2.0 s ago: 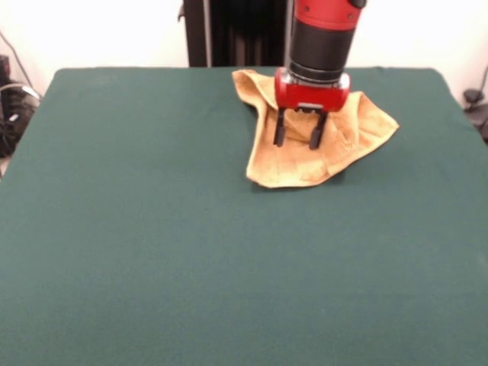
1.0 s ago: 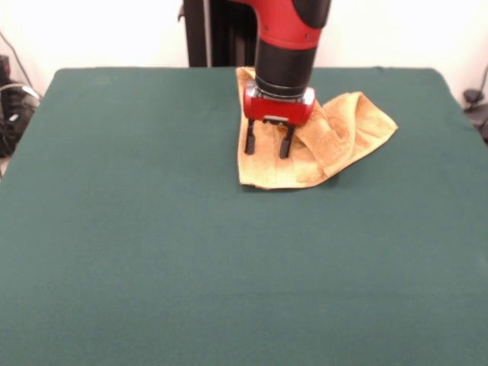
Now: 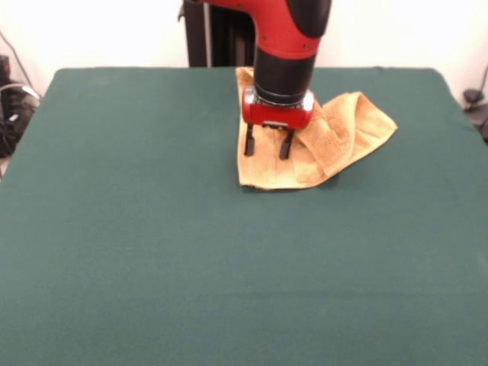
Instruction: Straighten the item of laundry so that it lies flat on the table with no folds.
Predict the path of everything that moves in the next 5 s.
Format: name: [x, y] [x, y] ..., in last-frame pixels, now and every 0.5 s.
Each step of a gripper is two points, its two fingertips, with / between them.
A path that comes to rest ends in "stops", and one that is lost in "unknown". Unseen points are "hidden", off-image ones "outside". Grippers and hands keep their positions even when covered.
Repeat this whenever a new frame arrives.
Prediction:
orange towel: [303, 132] [303, 132] [303, 132] [303, 132] [303, 132] [303, 132] [303, 132] [303, 133] [303, 133] [303, 136] [293, 150]
gripper: [283, 158]/[258, 155] [283, 158]/[258, 156] [283, 158]/[257, 156] [283, 158]/[257, 156] [283, 158]/[257, 156] [283, 158]/[257, 157] [283, 159]/[257, 158] [283, 159]/[257, 158] [282, 160]/[256, 159] [282, 160]/[256, 159] [274, 192]/[246, 191]

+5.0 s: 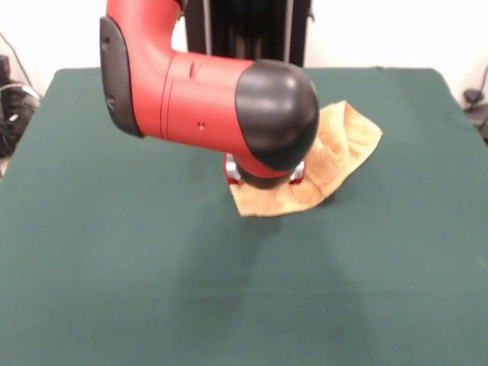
gripper: [277, 181]/[249, 180] [268, 240]/[234, 239] [268, 254]/[229, 252] [268, 256]/[228, 254] [266, 241]/[227, 239] [271, 197]/[235, 194] [280, 185]/[246, 183] [294, 181]/[262, 178] [293, 172]/[263, 170] [294, 157]/[264, 155] [301, 153]/[272, 151]

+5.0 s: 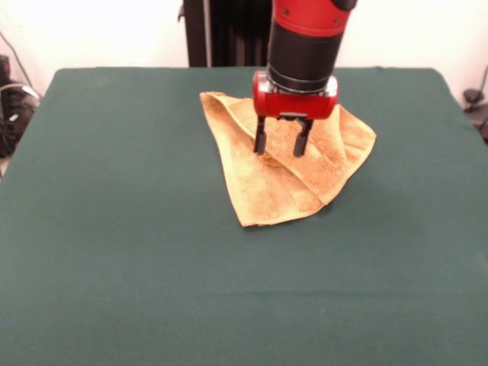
orange towel: [285, 156] [285, 156] [286, 156] [286, 156] [286, 155] [286, 152] [286, 148] [286, 145] [287, 142] [289, 137] [291, 135]
gripper: [300, 153]/[271, 151] [302, 151]/[273, 150] [302, 150]/[273, 149] [302, 150]/[273, 148] [304, 149]/[275, 148] [306, 133]/[278, 131] [314, 121]/[288, 119] [313, 110]/[288, 108] [317, 93]/[293, 91] [320, 84]/[297, 83] [318, 84]/[297, 83]

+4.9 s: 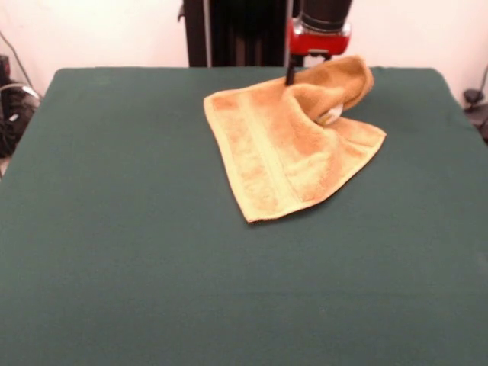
gripper: [319, 84]/[297, 83] [317, 82]/[295, 81] [319, 71]/[297, 70] [322, 51]/[300, 51] [320, 50]/[298, 49] [303, 46]/[280, 44] [295, 41]/[273, 39] [294, 42]/[271, 41] [288, 58]/[267, 58] [288, 77]/[268, 78] [288, 78]/[268, 78]

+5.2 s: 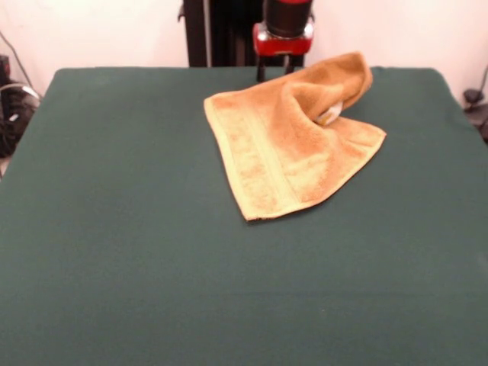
gripper: [288, 77]/[268, 78] [289, 77]/[268, 77] [292, 65]/[270, 64] [294, 42]/[270, 41] [293, 43]/[269, 42] [289, 59]/[264, 57] [285, 78]/[257, 76] [283, 91]/[253, 88] [282, 102]/[251, 100] [282, 114]/[254, 113] [282, 144]/[256, 142]

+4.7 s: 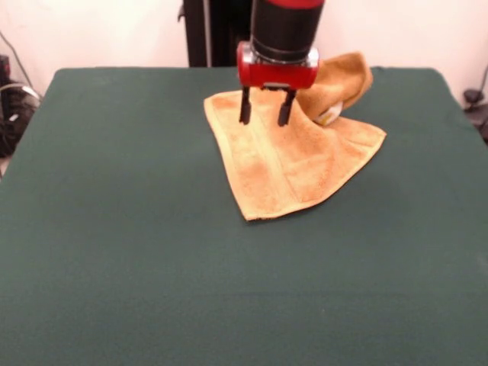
gripper: [283, 123]/[255, 121] [282, 158]/[256, 157] [281, 164]/[256, 163] [281, 164]/[255, 163] [281, 165]/[255, 164] [280, 165]/[254, 165] [277, 166]/[251, 166] [275, 166]/[249, 167] stops

